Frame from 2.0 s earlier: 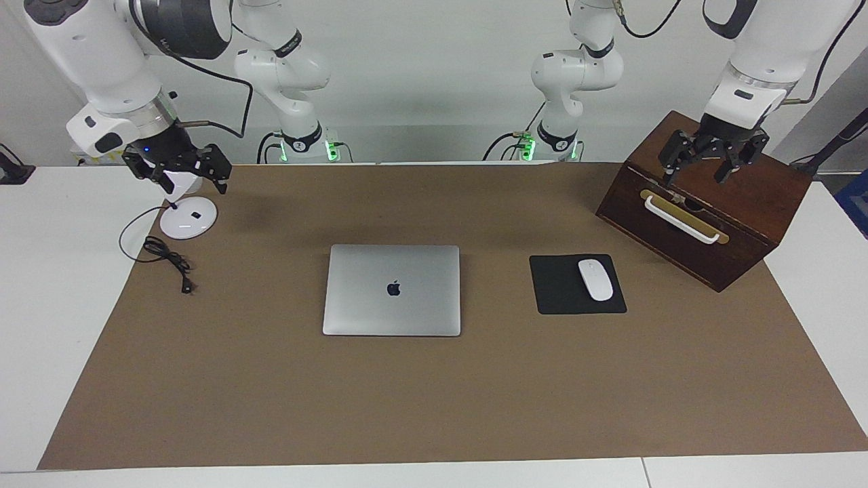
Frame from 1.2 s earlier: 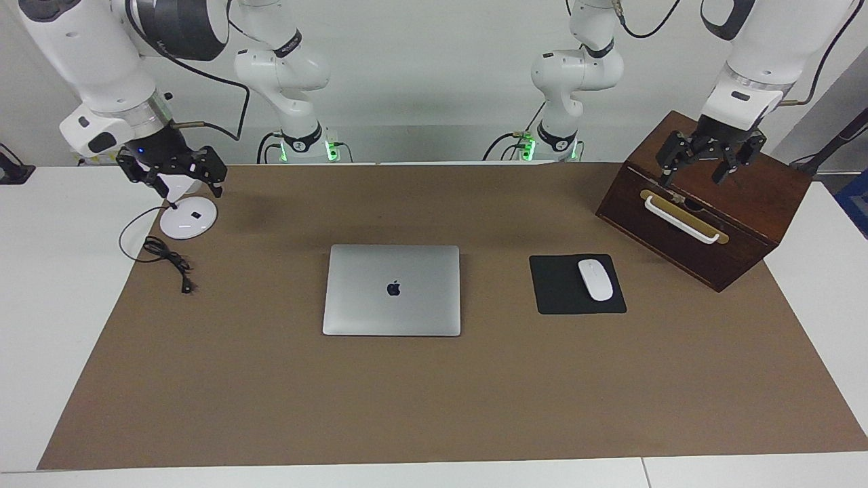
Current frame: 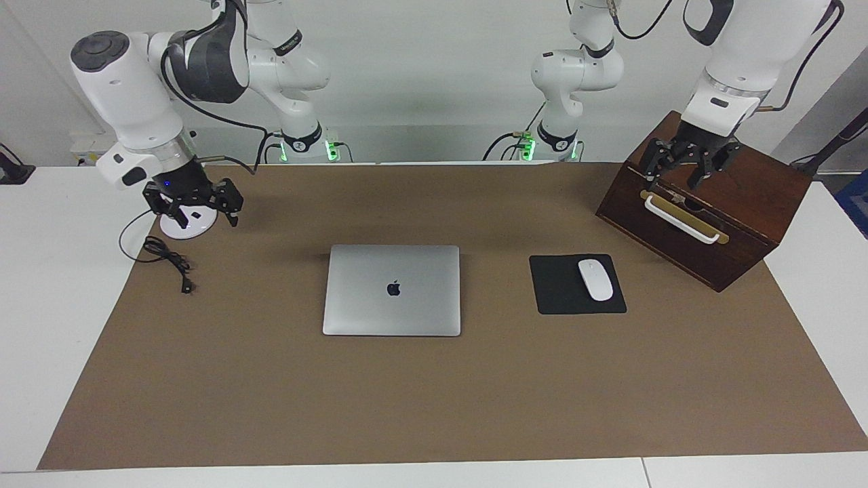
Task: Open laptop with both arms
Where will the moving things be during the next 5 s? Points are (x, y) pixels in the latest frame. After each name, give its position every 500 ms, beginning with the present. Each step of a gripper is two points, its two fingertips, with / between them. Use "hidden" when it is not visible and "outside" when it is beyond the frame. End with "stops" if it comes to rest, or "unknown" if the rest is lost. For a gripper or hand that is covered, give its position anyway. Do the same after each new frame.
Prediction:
robot's left gripper: (650, 186)/(691, 184) (652, 192)/(665, 191) (650, 194)/(651, 194) (606, 211)/(607, 211) (558, 220)/(559, 220) (527, 229)/(527, 229) (494, 246)/(495, 247) (473, 247)/(473, 247) (455, 257)/(455, 257) (450, 265)/(451, 265) (450, 267)/(450, 267)
robot's right gripper: (187, 225)/(233, 224) (225, 250)/(262, 246) (284, 267)/(312, 262) (315, 259)/(338, 257) (329, 236)/(347, 235) (357, 223)/(369, 224) (366, 224)/(378, 227) (371, 234)/(383, 239) (370, 245)/(381, 250) stops

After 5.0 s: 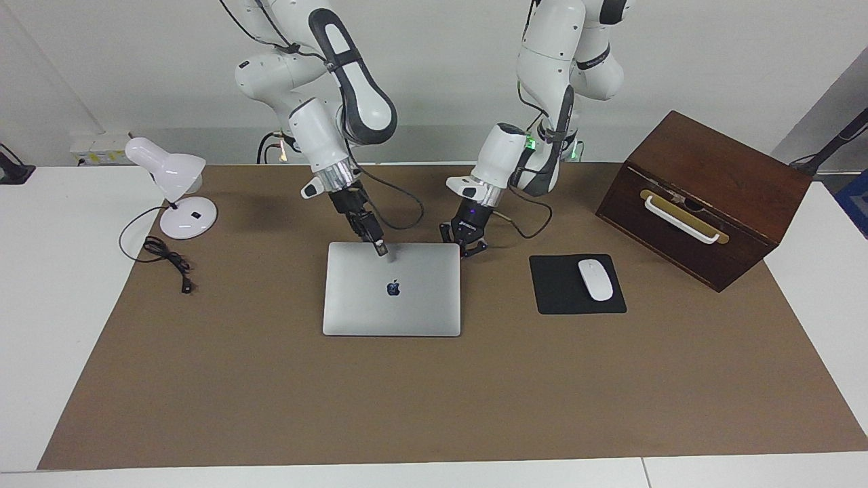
robot's left gripper: (450, 267)/(450, 267) (450, 267)/(450, 267) (450, 267)/(450, 267) (450, 267)/(450, 267) (450, 267)/(450, 267) (451, 267)/(451, 268) (461, 274)/(462, 274) (489, 263)/(490, 263) (532, 239)/(536, 240) (584, 218)/(616, 220) (633, 191)/(677, 190)
robot's right gripper: (373, 249)/(384, 254) (379, 258)/(390, 262) (389, 272)/(399, 274) (388, 288)/(397, 290) (393, 310)/(401, 311) (406, 304)/(417, 306) (418, 252)/(432, 251) (411, 244)/(428, 240) (411, 241)/(429, 227) (397, 233)/(417, 200) (314, 270)/(343, 235)

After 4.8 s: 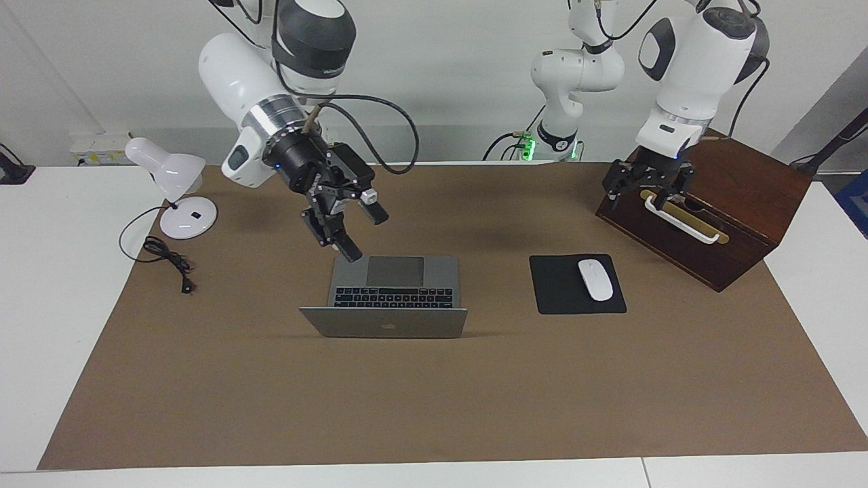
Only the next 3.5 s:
robot's left gripper: (616, 205)/(658, 204) (648, 184)/(695, 182) (658, 187)/(704, 184) (662, 184)/(707, 181) (653, 187)/(699, 185) (658, 188)/(703, 186) stops
robot's right gripper: (355, 258)/(379, 222) (273, 265)/(307, 231) (209, 227)/(252, 196) (184, 180)/(238, 165) (192, 158)/(242, 154) (192, 185)/(237, 187) (194, 192)/(237, 196) (195, 193)/(238, 196)

